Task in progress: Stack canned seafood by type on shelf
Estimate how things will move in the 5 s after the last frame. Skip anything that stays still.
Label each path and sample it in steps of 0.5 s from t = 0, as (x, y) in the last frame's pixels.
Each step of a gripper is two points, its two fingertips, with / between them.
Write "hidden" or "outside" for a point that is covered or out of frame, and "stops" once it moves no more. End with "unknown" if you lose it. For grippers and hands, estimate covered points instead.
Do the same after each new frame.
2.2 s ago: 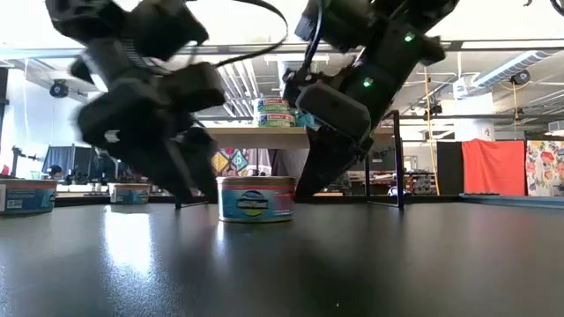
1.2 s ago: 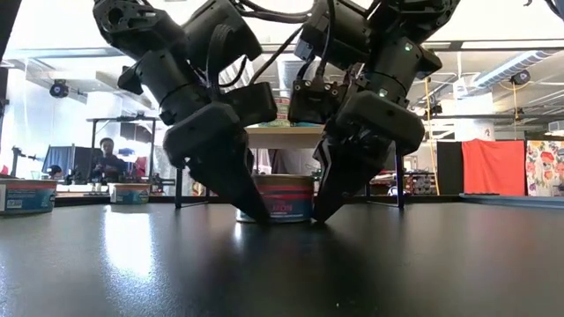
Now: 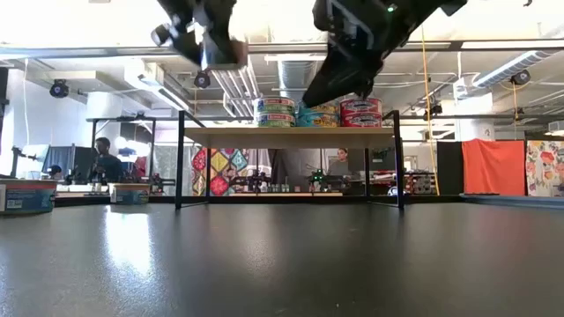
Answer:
blue and pink salmon can: (224, 54) (217, 98) (226, 108) (227, 112) (229, 116) (230, 119) (230, 119) (230, 122) (229, 127) stops
left gripper: (234, 62)/(210, 68) (225, 107)/(201, 106) (232, 111)/(209, 113) (237, 101)/(219, 107) (243, 91)/(230, 101) (243, 94)/(235, 102) (238, 115)/(232, 115) (238, 122)/(233, 120) (238, 126)/(234, 124) (211, 90)/(207, 90) (176, 93)/(172, 93)
right gripper: (307, 107)/(302, 104) (303, 121)/(297, 115) (303, 121)/(297, 115) (306, 124)/(300, 118) (309, 127)/(303, 121) (320, 134)/(314, 129) (341, 145)/(334, 140) stops

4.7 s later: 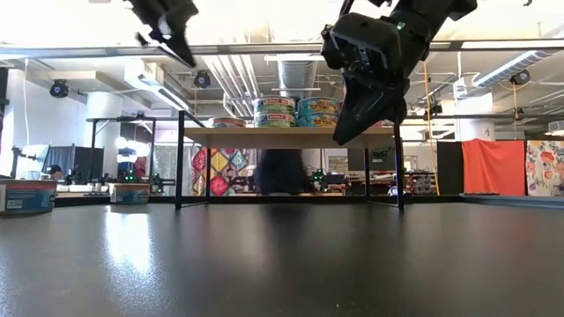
blue and pink salmon can: (130, 194) (130, 194) (130, 194) (129, 194) (124, 194) (108, 194) (93, 195) (86, 195) (93, 195) (117, 196) (152, 198)
left gripper: (195, 66)/(190, 67) (163, 111)/(159, 111) (151, 151)/(148, 151) (140, 184)/(137, 184) (132, 185)/(130, 185) (113, 184)/(113, 184) (93, 184)/(96, 184) (85, 183)/(89, 183) (92, 183)/(97, 183) (116, 181)/(121, 180) (160, 158)/(166, 155)
right gripper: (340, 145)/(334, 140) (340, 145)/(333, 140) (342, 123)/(336, 118) (347, 59)/(342, 55) (358, 58)/(352, 54) (361, 62)/(356, 58) (365, 66)/(360, 62) (364, 69)/(360, 65) (359, 70)/(353, 66) (364, 74)/(359, 70) (365, 75)/(360, 70)

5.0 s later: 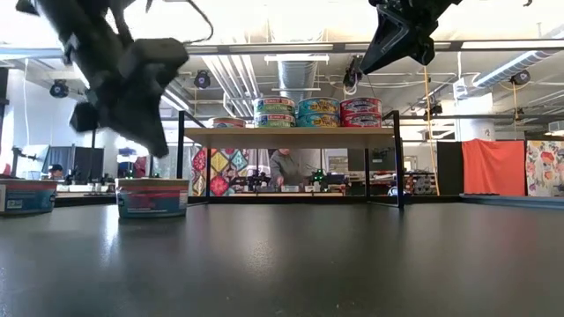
blue and pink salmon can: (152, 198) (152, 198) (262, 201) (337, 203) (347, 203) (352, 204) (361, 204) (361, 203) (344, 202) (333, 199) (341, 193)
left gripper: (160, 158)/(166, 155) (124, 169)/(130, 167) (199, 154)/(206, 151) (161, 154)/(166, 151) (146, 206)/(203, 202) (228, 227)/(282, 212) (265, 241)/(313, 222) (279, 234)/(319, 215) (290, 233)/(312, 214) (300, 232)/(309, 213) (311, 228)/(317, 211)
right gripper: (365, 75)/(360, 70) (365, 75)/(360, 70) (365, 75)/(360, 70) (398, 113)/(393, 110) (451, 194)/(442, 191) (443, 194)/(433, 191) (435, 187)/(425, 184) (439, 193)/(429, 190) (408, 184)/(398, 181) (390, 182)/(381, 178) (406, 195)/(396, 191)

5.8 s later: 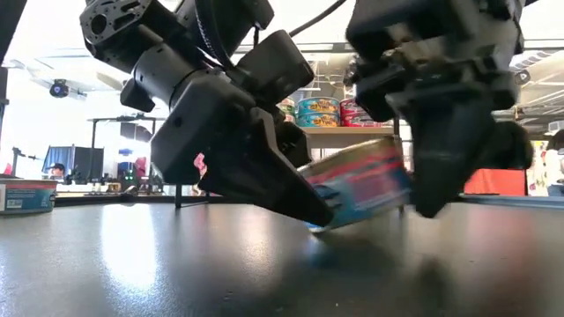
blue and pink salmon can: (352, 184) (378, 185) (403, 186) (349, 138) (295, 90) (234, 86) (220, 97) (223, 111) (224, 118) stops
left gripper: (330, 223)/(330, 207) (366, 231)/(359, 212) (402, 240)/(388, 217) (353, 179)/(333, 171) (304, 118)/(279, 124) (234, 103)/(218, 101) (221, 110)/(207, 107) (225, 125)/(207, 123) (224, 126)/(205, 126) (216, 108)/(202, 110) (190, 67)/(180, 82)
right gripper: (431, 217)/(420, 213) (445, 208)/(433, 205) (459, 200)/(446, 196) (427, 160)/(417, 157) (394, 121)/(388, 117) (341, 53)/(336, 52) (309, 17)/(306, 16) (251, 70)/(247, 69) (231, 97)/(227, 96) (229, 100)/(226, 99) (235, 57)/(232, 55)

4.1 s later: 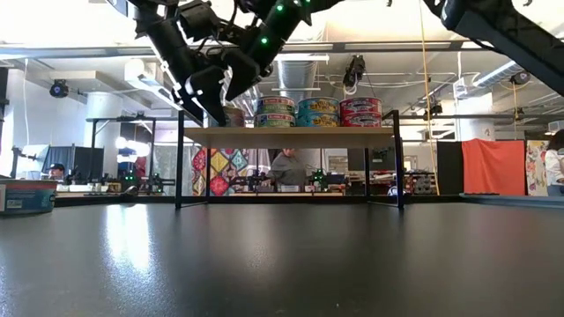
blue and pink salmon can: (20, 196) (20, 196) (20, 196) (20, 196) (20, 196) (15, 197) (53, 197) (93, 197) (108, 197) (124, 197) (222, 198)
left gripper: (224, 126)/(204, 126) (214, 104)/(201, 106) (184, 58)/(175, 76) (134, 103)/(130, 114) (84, 148)/(84, 152) (31, 182)/(34, 181) (71, 183)/(69, 182) (149, 160)/(146, 158) (115, 156)/(112, 154) (91, 183)/(88, 181) (171, 151)/(167, 149)
right gripper: (229, 100)/(226, 99) (229, 100)/(226, 99) (237, 47)/(234, 44) outside outside outside outside outside outside outside outside

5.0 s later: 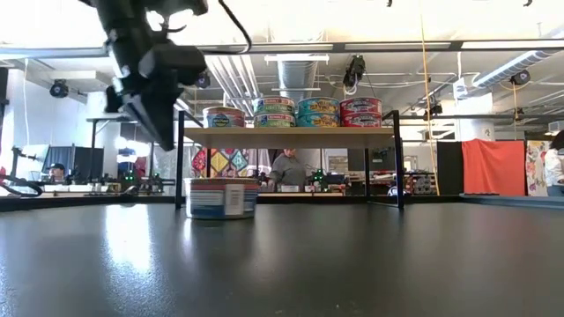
blue and pink salmon can: (222, 198) (225, 198) (227, 198) (229, 199) (253, 198) (258, 198) (258, 198) (258, 198) (257, 198) (217, 199) (195, 200)
left gripper: (171, 151)/(167, 149) (214, 173)/(209, 171) (219, 183)/(214, 181) (188, 201)/(184, 200) (271, 186)/(266, 184) (272, 168)/(268, 166) (189, 206)/(184, 204) (238, 166)/(233, 165) (263, 177)/(258, 176) (226, 182)/(220, 180) (199, 162)/(194, 160)

